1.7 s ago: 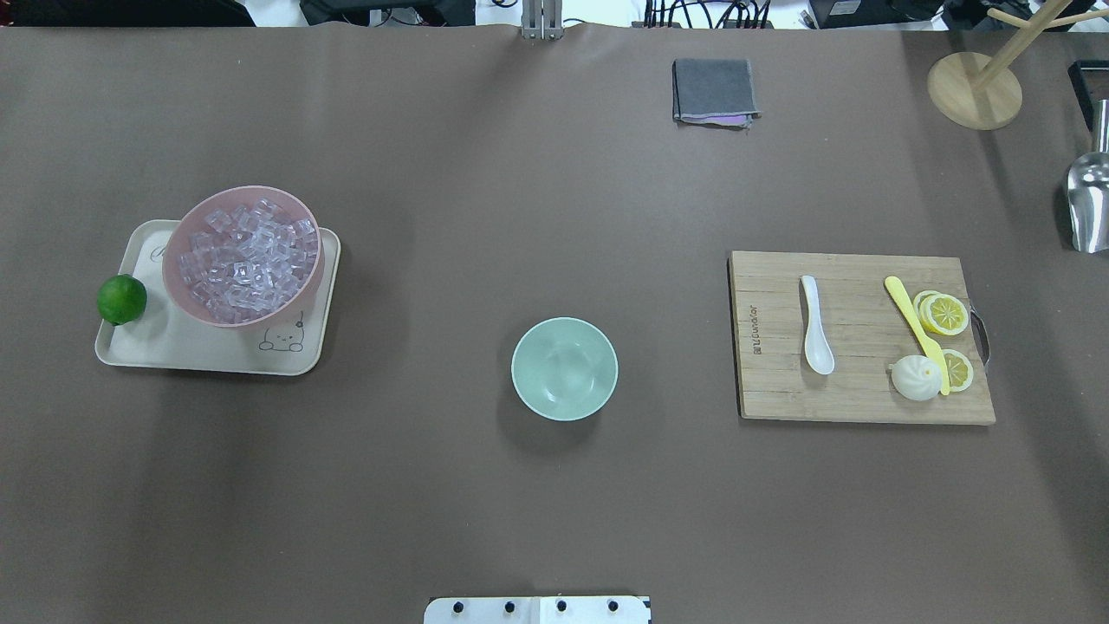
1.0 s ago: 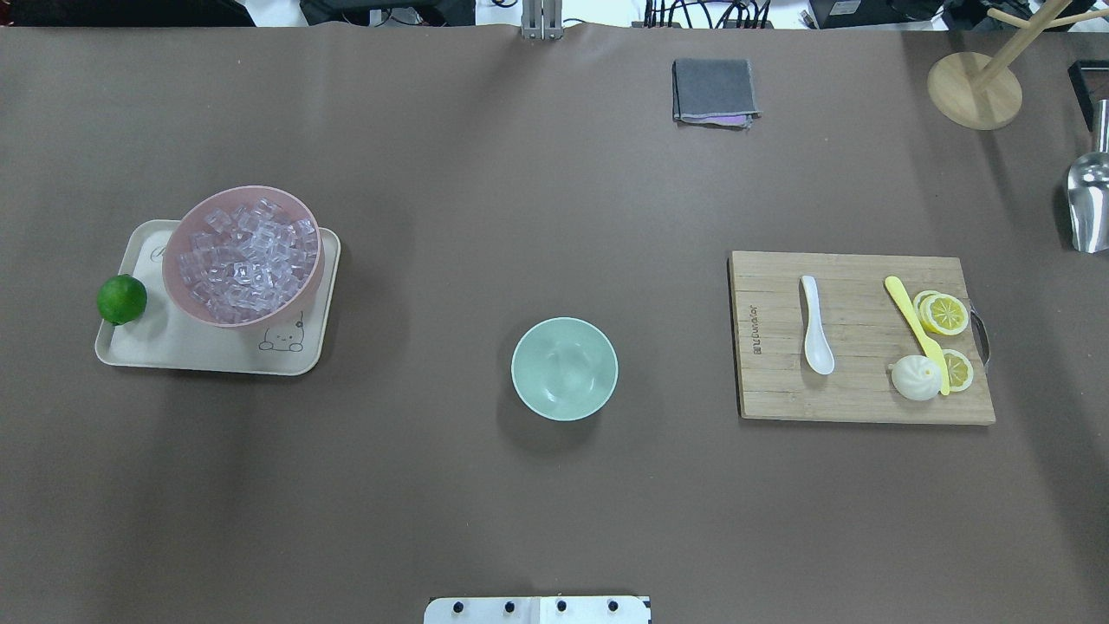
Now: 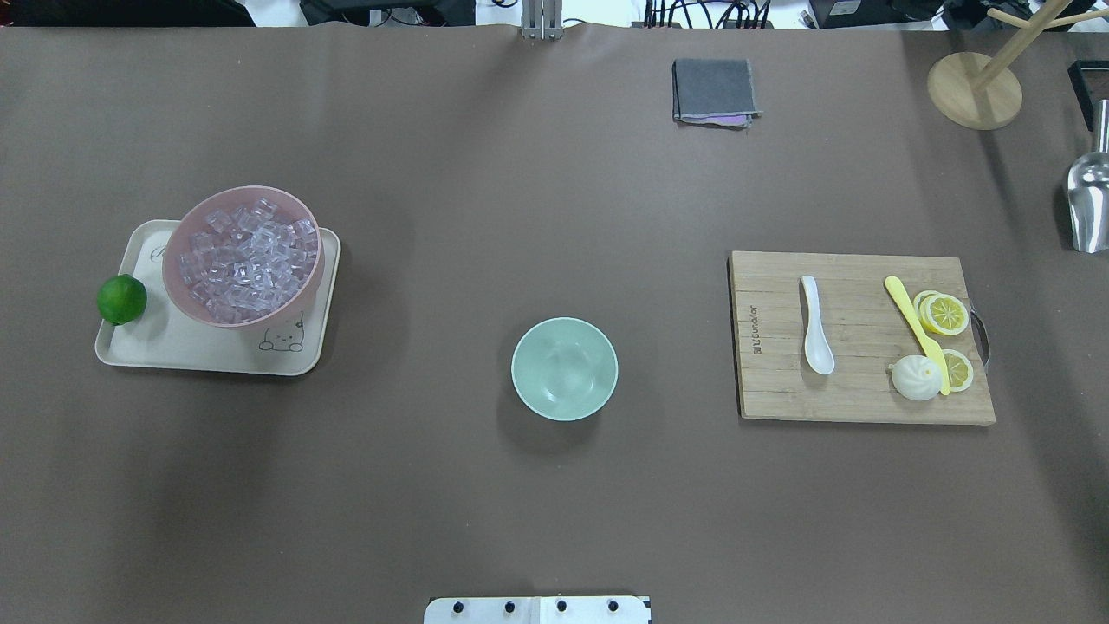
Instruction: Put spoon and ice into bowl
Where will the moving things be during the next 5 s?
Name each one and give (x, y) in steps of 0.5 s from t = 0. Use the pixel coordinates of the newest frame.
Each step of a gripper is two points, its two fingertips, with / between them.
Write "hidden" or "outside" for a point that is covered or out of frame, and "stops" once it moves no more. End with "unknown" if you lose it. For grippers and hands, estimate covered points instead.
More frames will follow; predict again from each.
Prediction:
robot's left gripper: outside outside outside (50, 160)/(99, 178) (202, 205)/(257, 216) (229, 233)/(287, 240) (240, 234)/(295, 241) (244, 235)/(294, 242) (246, 238)/(291, 243) (254, 238)/(287, 242) (259, 237)/(279, 240)
robot's right gripper: outside outside outside (1091, 237)/outside (1060, 238)/outside (1052, 237)/outside (1053, 236)/outside (1048, 237)/outside stops

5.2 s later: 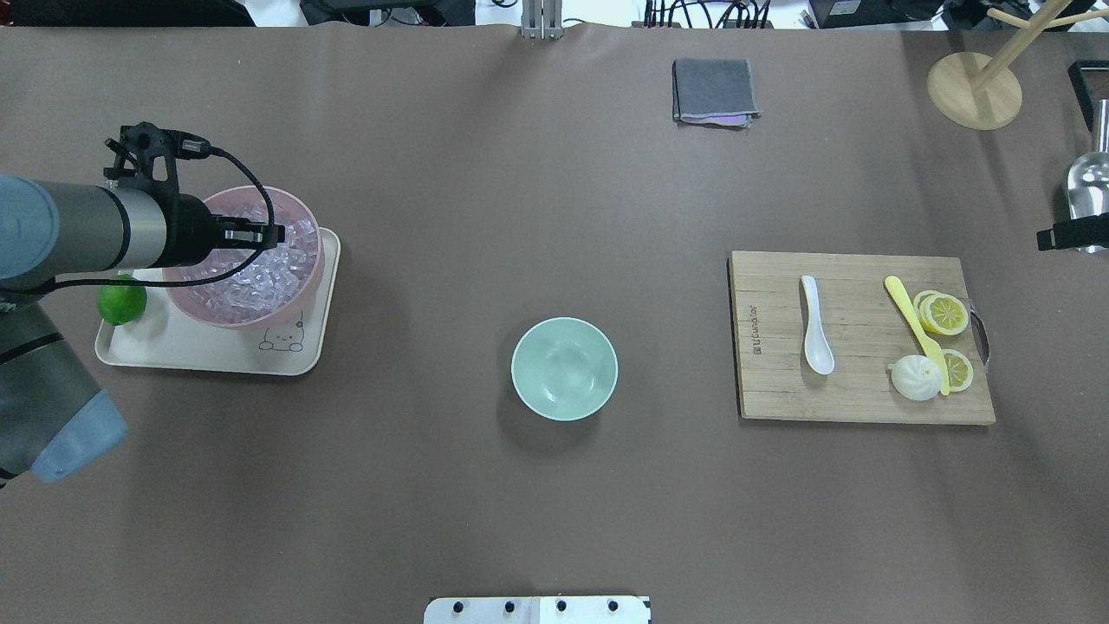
clear ice cube: (282, 234) (345, 220) (450, 292) (549, 364) (561, 369) stops
robot's left gripper: (264, 231)/(285, 234) (322, 218)/(342, 216) (464, 303)/(484, 302) (530, 353)/(551, 352) (533, 359)/(559, 358) (518, 351)/(579, 349) (406, 247)/(469, 242) (99, 143)/(161, 154) outside outside outside
robot's right gripper: (1042, 241)/outside (1041, 242)/outside (1037, 245)/(1107, 238) (1034, 247)/(1104, 239) (1030, 247)/(1099, 239) (1003, 242)/(1072, 234) (915, 247)/(983, 245) (832, 284)/(900, 283) (791, 306)/(848, 305) (790, 306)/(834, 306) (797, 305)/(832, 305)

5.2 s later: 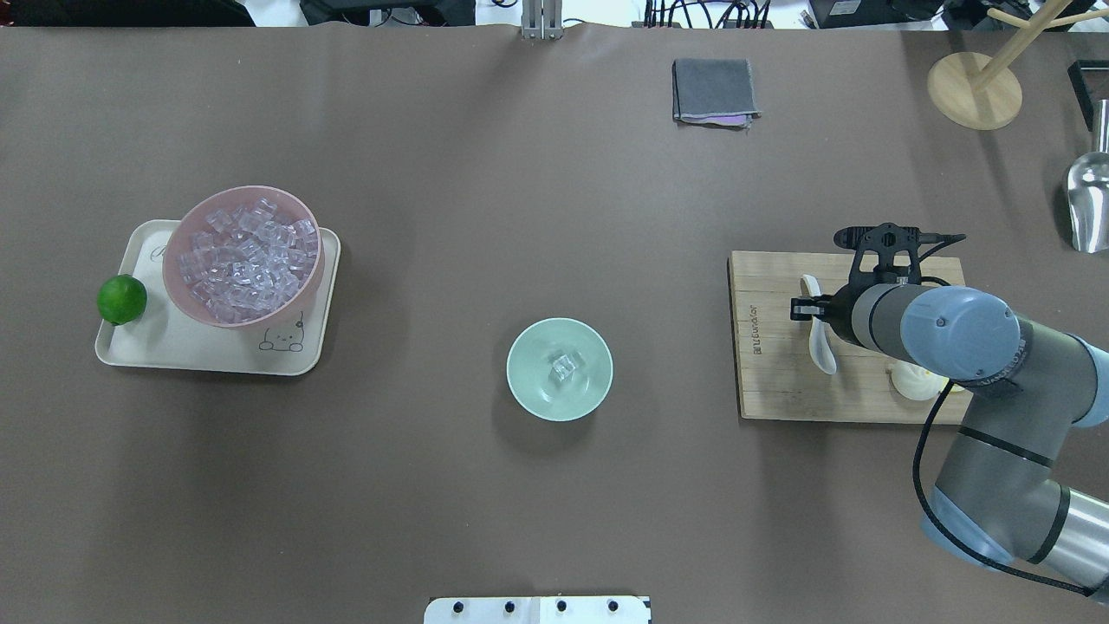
white ceramic spoon: (818, 328) (797, 321) (713, 337) (634, 352) hidden hidden (561, 359) stops
robot's right gripper: (805, 303)/(822, 303) (790, 296)/(800, 296) (723, 300)/(734, 303) (640, 332)/(651, 336) (583, 334)/(594, 340) (577, 327)/(587, 333) (567, 302)/(605, 323) (606, 235)/(677, 256) (730, 188)/(809, 188) (933, 171)/(1009, 148) outside

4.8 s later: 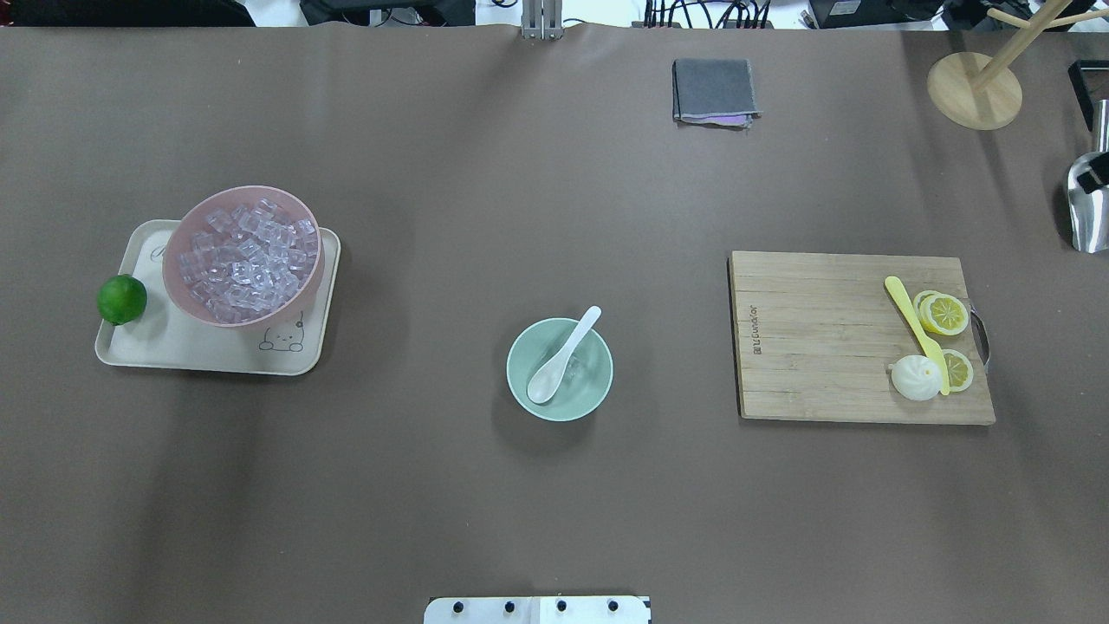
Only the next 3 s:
robot's right gripper: (1082, 186)/outside outside outside outside outside outside outside

